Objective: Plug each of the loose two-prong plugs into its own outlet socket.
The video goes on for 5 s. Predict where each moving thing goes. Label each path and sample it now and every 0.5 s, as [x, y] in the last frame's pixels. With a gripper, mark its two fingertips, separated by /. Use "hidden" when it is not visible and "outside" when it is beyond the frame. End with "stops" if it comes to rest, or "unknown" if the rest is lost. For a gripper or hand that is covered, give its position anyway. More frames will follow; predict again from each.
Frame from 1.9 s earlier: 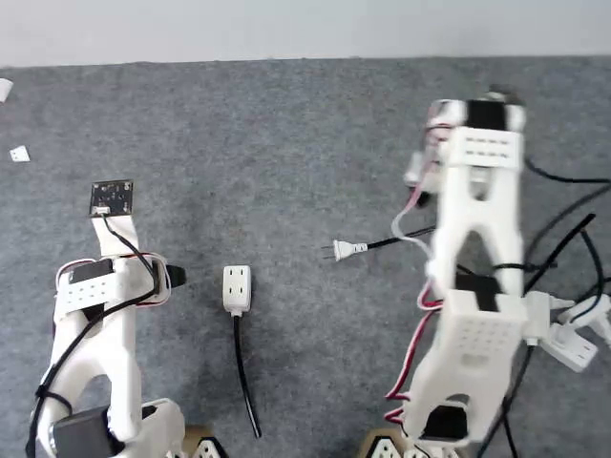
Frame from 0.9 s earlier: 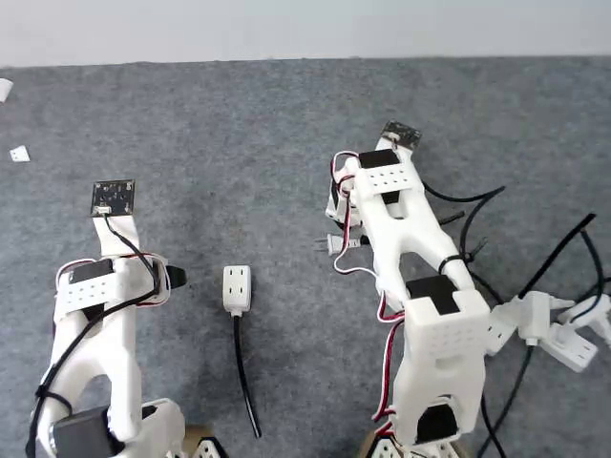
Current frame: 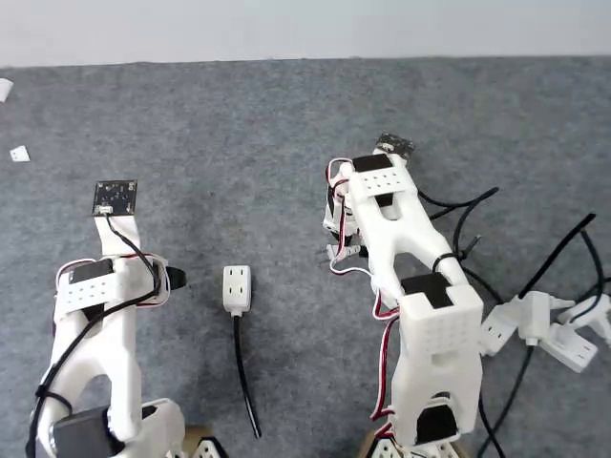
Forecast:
white two-prong plug with black cord: [378, 237] [356, 233] [350, 234] [354, 238] [355, 242] [355, 242] [355, 242] [355, 243] [355, 244] [333, 230] [297, 214]
left gripper: [132, 284]/[185, 278] [132, 284]/[185, 278] [132, 284]/[185, 278] [132, 284]/[185, 278] [132, 284]/[185, 278] [132, 284]/[185, 278] [132, 284]/[185, 278] [132, 284]/[185, 278] [132, 284]/[185, 278] [135, 283]/[184, 284] [140, 284]/[181, 294]
right gripper: [359, 237]/[364, 253] [340, 247]/[352, 254] [344, 256]/[360, 253] [352, 256]/[374, 250] [354, 270]/[376, 266] [353, 270]/[376, 267] [352, 265]/[376, 262] [353, 269]/[373, 267] [354, 273]/[371, 270] [341, 269]/[355, 265] [317, 267]/[329, 261]

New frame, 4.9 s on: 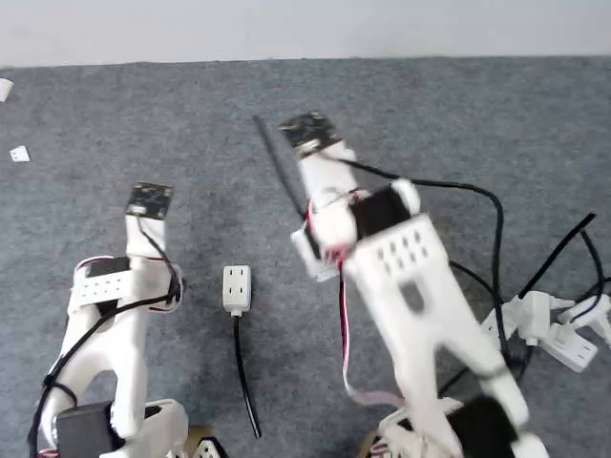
white two-prong plug with black cord: [304, 210] [269, 232] [234, 253] [231, 253] [247, 230] [243, 223] [237, 217] [233, 214] stops
left gripper: [138, 281]/[181, 290] [144, 292]/[181, 312] [150, 303]/[181, 333] [153, 311]/[181, 344] [146, 314]/[176, 326] stops
right gripper: [324, 263]/[336, 258] [291, 279]/[303, 272] [258, 295]/[269, 287] [251, 295]/[262, 287] [248, 274]/[261, 270] [242, 269]/[256, 265] [239, 263]/[252, 259] stops

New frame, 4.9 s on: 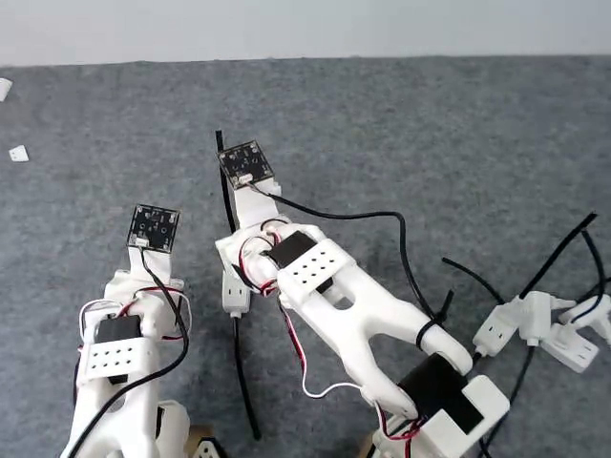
white two-prong plug with black cord: [232, 213] [233, 214] [235, 218] [242, 225] [246, 223] [244, 213] [244, 213] [250, 212] stops
right gripper: [235, 261]/[248, 258] [235, 263]/[249, 258] [237, 266]/[250, 261] [238, 270]/[254, 265] [245, 273]/[263, 266] [258, 276]/[280, 268] [232, 248]/[257, 239] [234, 251]/[257, 242] [238, 246]/[260, 239] [243, 241]/[264, 236] [242, 241]/[261, 238]

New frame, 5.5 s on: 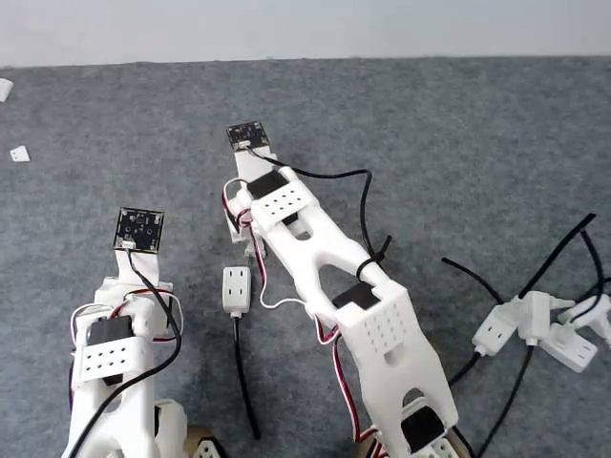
white two-prong plug with black cord: [253, 210] [247, 195] [239, 187] [223, 207] [208, 227] [211, 227] [236, 218] [263, 220] [289, 226] [316, 232] [318, 236]
left gripper: [138, 318]/[171, 321] [137, 302]/[172, 307] [137, 289]/[174, 297] [139, 290]/[173, 305] [142, 291]/[172, 313] [145, 302]/[175, 327] [133, 308]/[164, 315] stops
right gripper: [245, 241]/[259, 239] [244, 225]/[257, 222] [241, 217]/[254, 214] [233, 243]/[246, 238] [226, 270]/[237, 262] [226, 271]/[238, 264] [236, 262]/[249, 258] [260, 260]/[274, 256] [287, 259]/[301, 256] [314, 259]/[328, 256] [316, 262]/[332, 259]

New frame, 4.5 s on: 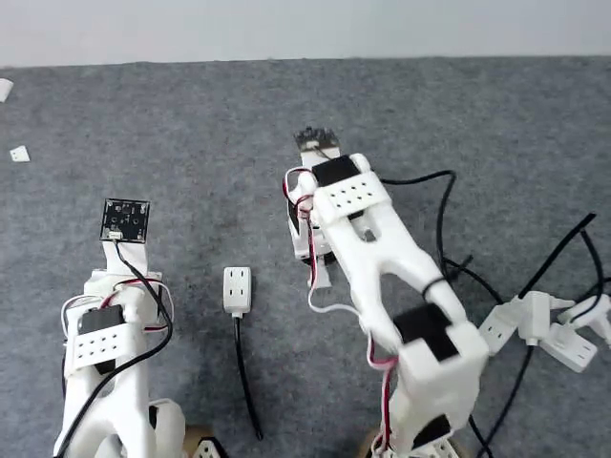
white two-prong plug with black cord: [316, 232] [318, 236] [320, 239] [320, 239] [320, 239] [320, 241] [306, 239] [239, 243] [224, 266] [247, 273] [257, 268]
left gripper: [130, 309]/[161, 311] [130, 309]/[161, 312] [131, 309]/[161, 312] [131, 309]/[161, 312] [131, 309]/[161, 312] [131, 309]/[162, 313] [134, 307]/[164, 314] [148, 291]/[174, 312] [153, 303]/[176, 330] [153, 322]/[175, 351] [148, 322]/[172, 344]
right gripper: [314, 259]/[328, 256] [316, 262]/[332, 259] [318, 265]/[335, 262] [316, 266]/[335, 262] [314, 267]/[335, 262] [318, 269]/[333, 265] [311, 269]/[325, 265] [271, 293]/[283, 284] [256, 311]/[267, 302] [265, 310]/[276, 301] [274, 301]/[285, 293]

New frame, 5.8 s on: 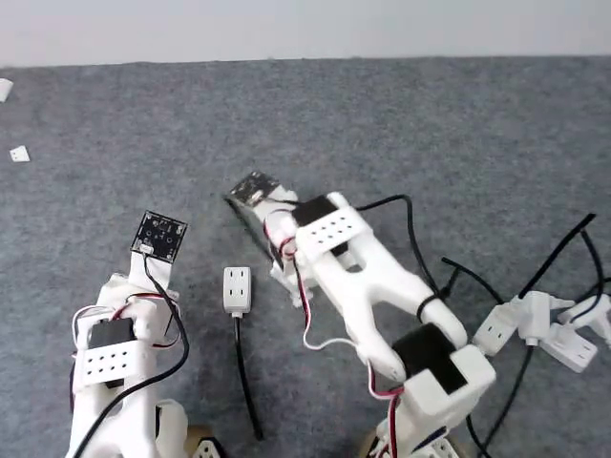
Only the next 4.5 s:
white two-prong plug with black cord: [272, 260] [264, 263] [257, 265] [257, 266] [259, 270] [253, 272] [237, 269] [220, 266] [222, 254] [235, 236]
left gripper: [139, 322]/[166, 332] [139, 322]/[166, 333] [139, 322]/[166, 333] [139, 322]/[166, 333] [139, 322]/[166, 333] [141, 324]/[168, 337] [147, 329]/[172, 348] [152, 334]/[176, 358] [150, 336]/[175, 357] [144, 337]/[171, 348]
right gripper: [287, 288]/[299, 280] [282, 290]/[296, 278] [277, 292]/[294, 277] [277, 295]/[292, 280] [281, 297]/[292, 285] [277, 299]/[287, 288] [263, 302]/[273, 291] [249, 304]/[259, 295] [243, 296]/[254, 288] [242, 281]/[255, 275]

